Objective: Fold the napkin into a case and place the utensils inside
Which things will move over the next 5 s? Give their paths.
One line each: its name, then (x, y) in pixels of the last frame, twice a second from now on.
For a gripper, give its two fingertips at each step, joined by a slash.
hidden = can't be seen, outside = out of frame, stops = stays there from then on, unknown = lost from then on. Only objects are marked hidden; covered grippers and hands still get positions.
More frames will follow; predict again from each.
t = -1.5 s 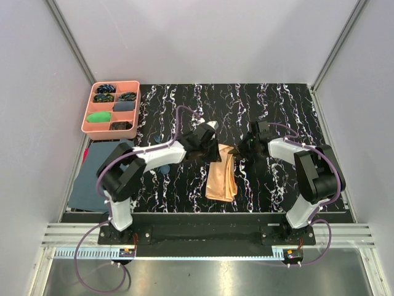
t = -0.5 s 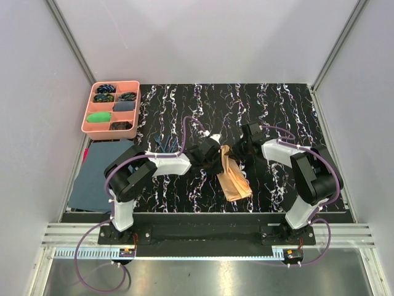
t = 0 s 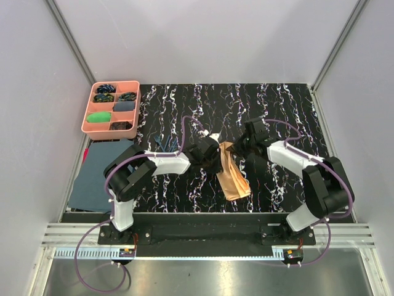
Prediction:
robot's left gripper: (222, 170)/(222, 170) (222, 170)/(222, 170) (221, 170)/(222, 170) (206, 167)/(222, 170) (209, 167)/(226, 169) (210, 166)/(226, 165) (214, 165)/(219, 164) (215, 165)/(219, 164) (218, 166)/(220, 166) stops
robot's right gripper: (228, 150)/(228, 150) (224, 155)/(224, 155) (222, 157)/(222, 157) (222, 156)/(222, 156) (221, 157)/(221, 157) (221, 157)/(221, 157) (217, 153)/(221, 162) (220, 155)/(233, 160) (226, 178)/(238, 179) (227, 188)/(237, 187) (226, 190)/(234, 188)

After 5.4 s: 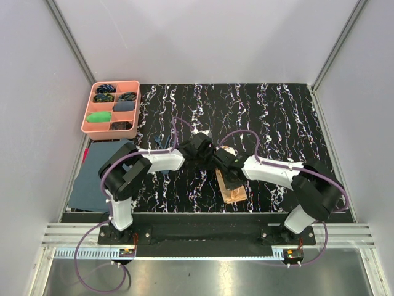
robot's left gripper: (215, 168)/(221, 167) (215, 170)/(216, 170) (222, 175)/(222, 175) (216, 174)/(219, 174) (198, 182)/(206, 181) (201, 184)/(212, 184) (197, 188)/(209, 189) (202, 189)/(216, 191) (209, 186)/(220, 187) (212, 187)/(219, 188) (216, 190)/(217, 190)
robot's right gripper: (232, 188)/(232, 188) (228, 184)/(228, 184) (219, 184)/(219, 184) (217, 187)/(218, 187) (211, 185)/(214, 185) (211, 186)/(217, 187) (207, 179)/(213, 182) (213, 164)/(226, 170) (228, 155)/(242, 161) (228, 154)/(240, 158) (226, 151)/(237, 155)

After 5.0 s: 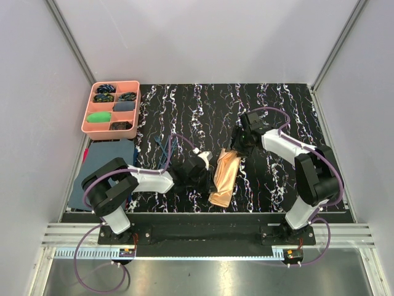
robot's left gripper: (215, 190)/(217, 190) (218, 191)/(218, 191) (218, 191)/(218, 191) (218, 191)/(218, 191) (213, 191)/(219, 192) (216, 159)/(221, 159) (220, 162)/(223, 162) (221, 162)/(223, 162) stops
robot's right gripper: (226, 151)/(237, 155) (225, 150)/(231, 153) (226, 152)/(227, 152) (223, 145)/(237, 152) (230, 151)/(239, 155) (235, 148)/(241, 151) (232, 151)/(239, 154) (231, 152)/(236, 155) (233, 156)/(234, 156) (234, 157)/(234, 157) (227, 157)/(227, 157)

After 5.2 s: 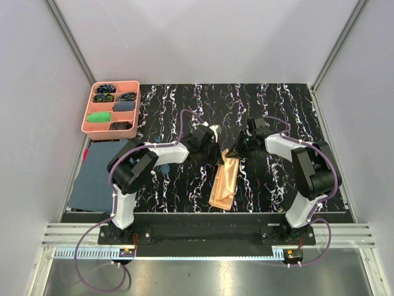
robot's left gripper: (223, 163)/(223, 163) (219, 161)/(223, 161) (218, 155)/(222, 154) (225, 157)/(229, 157) (228, 159)/(231, 159) (226, 160)/(230, 160) (216, 150)/(220, 150) (220, 160)/(224, 161) (219, 161)/(224, 163) (222, 160)/(222, 160) (218, 159)/(223, 161)
robot's right gripper: (227, 156)/(227, 156) (225, 153)/(228, 155) (224, 152)/(229, 155) (224, 151)/(229, 155) (223, 151)/(229, 156) (226, 156)/(226, 156) (227, 156)/(227, 156) (232, 159)/(232, 159) (232, 159)/(232, 159) (232, 163)/(232, 163) (232, 166)/(232, 166)

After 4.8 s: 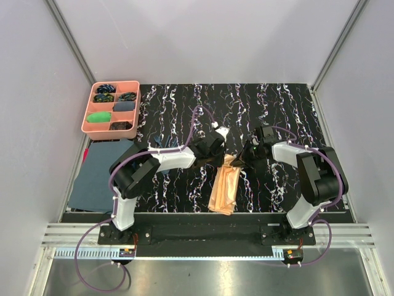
robot's left gripper: (219, 160)/(223, 162) (228, 158)/(229, 159) (227, 161)/(229, 162) (229, 159)/(229, 159) (227, 152)/(227, 152) (227, 158)/(227, 158) (223, 158)/(223, 158) (220, 157)/(220, 157) stops
robot's right gripper: (232, 165)/(232, 165) (232, 167)/(232, 167) (232, 166)/(232, 166) (232, 166)/(232, 166) (232, 165)/(232, 165) (226, 157)/(226, 157) (222, 155)/(224, 157) (225, 156)/(226, 158) (223, 160)/(223, 160) (218, 161)/(218, 161) (213, 165)/(213, 165)

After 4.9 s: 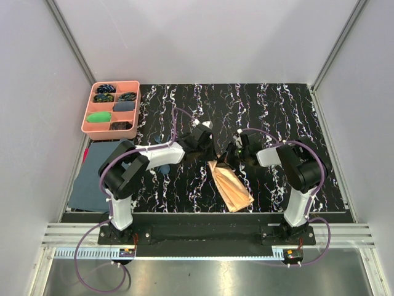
robot's left gripper: (218, 159)/(218, 159) (213, 160)/(216, 160) (199, 156)/(204, 156) (201, 168)/(201, 168) (206, 168)/(206, 168) (202, 170)/(205, 169) (199, 164)/(202, 164) (201, 163)/(203, 163) (204, 164)/(206, 164) (208, 166)/(212, 166) (221, 182)/(222, 183)
robot's right gripper: (213, 165)/(213, 165) (212, 165)/(212, 165) (211, 164)/(211, 164) (211, 165)/(211, 165) (209, 163)/(209, 163) (205, 163)/(205, 163) (206, 164)/(206, 164) (212, 163)/(212, 163) (234, 183)/(234, 183) (233, 191)/(233, 191) (234, 183)/(241, 185)

